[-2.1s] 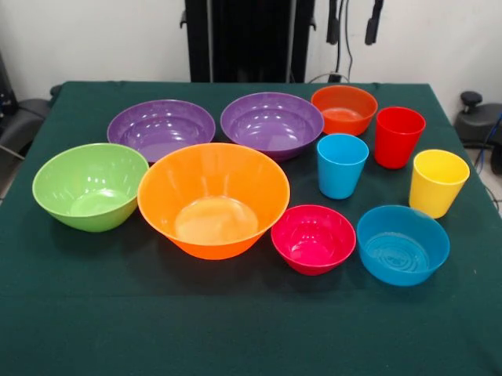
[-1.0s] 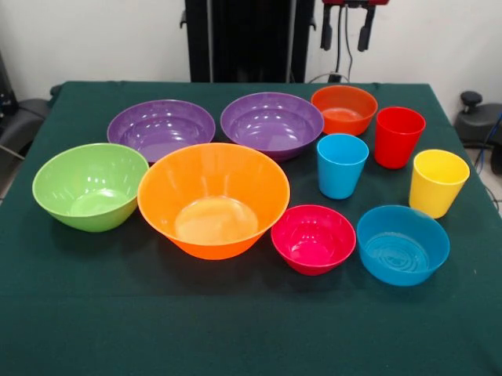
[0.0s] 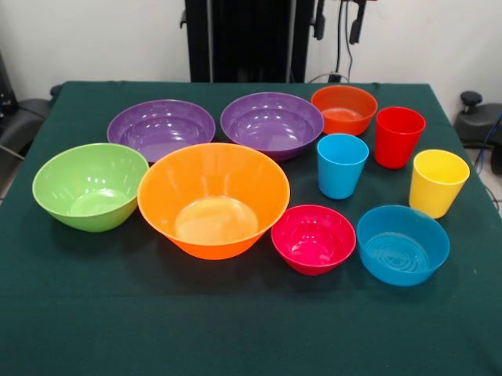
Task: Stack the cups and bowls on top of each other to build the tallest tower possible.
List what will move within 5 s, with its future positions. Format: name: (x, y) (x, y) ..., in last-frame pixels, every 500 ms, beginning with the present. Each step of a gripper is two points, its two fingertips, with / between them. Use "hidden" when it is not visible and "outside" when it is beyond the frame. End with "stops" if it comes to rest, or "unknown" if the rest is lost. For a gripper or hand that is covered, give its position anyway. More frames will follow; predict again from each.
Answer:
robot gripper: (318, 39)/(354, 44) (311, 30)/(342, 37) (305, 35)/(330, 45) (294, 33)/(317, 46) (282, 47)/(304, 59) (270, 55)/(290, 68) (262, 55)/(282, 68) (263, 57)/(283, 69) (266, 76)/(286, 86) (263, 81)/(283, 92) (263, 81)/(283, 92)

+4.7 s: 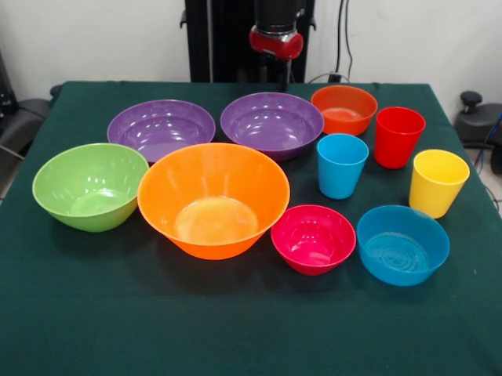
robot gripper: (263, 81)/(283, 92) (263, 81)/(283, 92) (263, 80)/(283, 90) (264, 69)/(284, 79) (271, 44)/(294, 53) (271, 40)/(293, 49) (266, 46)/(288, 57) (262, 53)/(283, 66) (260, 65)/(280, 78) (260, 73)/(279, 86) (260, 81)/(279, 94)

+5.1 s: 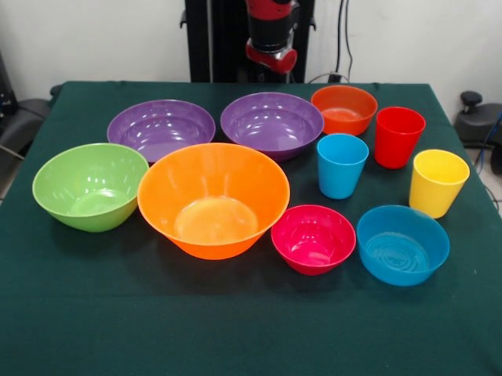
robot gripper: (260, 83)/(278, 96) (261, 85)/(279, 98) (261, 81)/(279, 93) (260, 59)/(281, 70) (256, 55)/(278, 66) (261, 60)/(284, 70) (270, 64)/(293, 74) (272, 62)/(296, 72) (272, 79)/(295, 90) (268, 99)/(290, 111) (266, 107)/(288, 119)

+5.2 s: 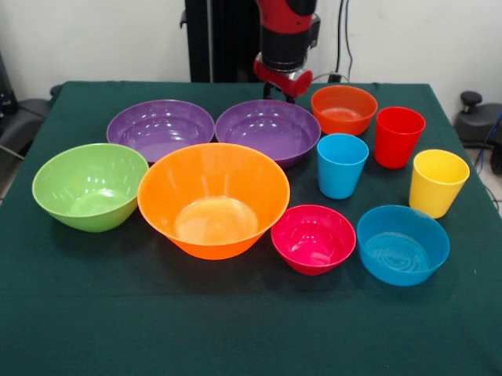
shallow purple bowl: (268, 133) (268, 131) (267, 135) (267, 136) (268, 137) (270, 139) (270, 139) (267, 132) (269, 113) (274, 104) (273, 106)
robot gripper: (266, 107)/(288, 119) (265, 98)/(288, 111) (260, 82)/(282, 96) (256, 81)/(277, 95) (254, 96)/(272, 111) (251, 105)/(264, 121) (253, 104)/(264, 120) (256, 107)/(268, 123) (261, 110)/(272, 127) (264, 112)/(273, 125) (265, 114)/(269, 120)

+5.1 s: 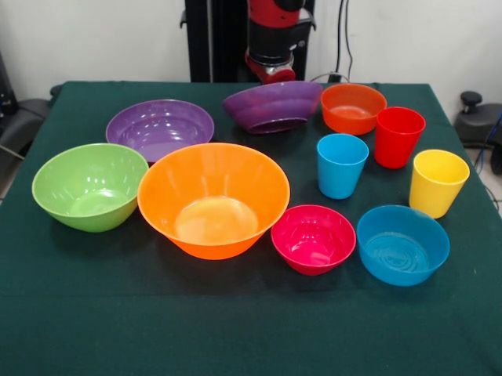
shallow purple bowl: (273, 107) (278, 126) (278, 130) (278, 130) (276, 128) (275, 128) (276, 128) (277, 130) (277, 130) (273, 123) (271, 113)
robot gripper: (265, 114)/(268, 119) (266, 99)/(270, 103) (266, 94)/(269, 99) (267, 95)/(270, 99) (269, 96)/(272, 100) (269, 96)/(272, 101) (266, 95)/(273, 104) (259, 93)/(274, 109) (255, 96)/(270, 112) (255, 102)/(269, 118) (255, 106)/(269, 122)

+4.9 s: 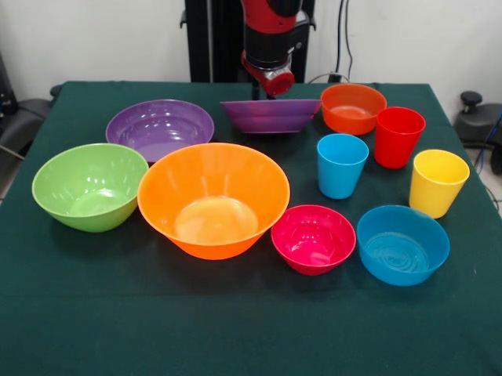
shallow purple bowl: (271, 115) (271, 109) (272, 110) (277, 116) (281, 126) (282, 128) (285, 132) (288, 132) (293, 135) (293, 123) (292, 96)
blue cup: (341, 165) (341, 165) (341, 165) (341, 165) (341, 165) (341, 165) (341, 165) (348, 167) (350, 174) stops
robot gripper: (255, 106)/(269, 121) (256, 107)/(269, 123) (258, 110)/(264, 118) (256, 108)/(260, 113) (253, 103)/(257, 108) (252, 101)/(256, 107) (255, 102)/(259, 107) (255, 96)/(259, 102) (265, 92)/(269, 98) (268, 79)/(272, 84) (268, 49)/(272, 54)

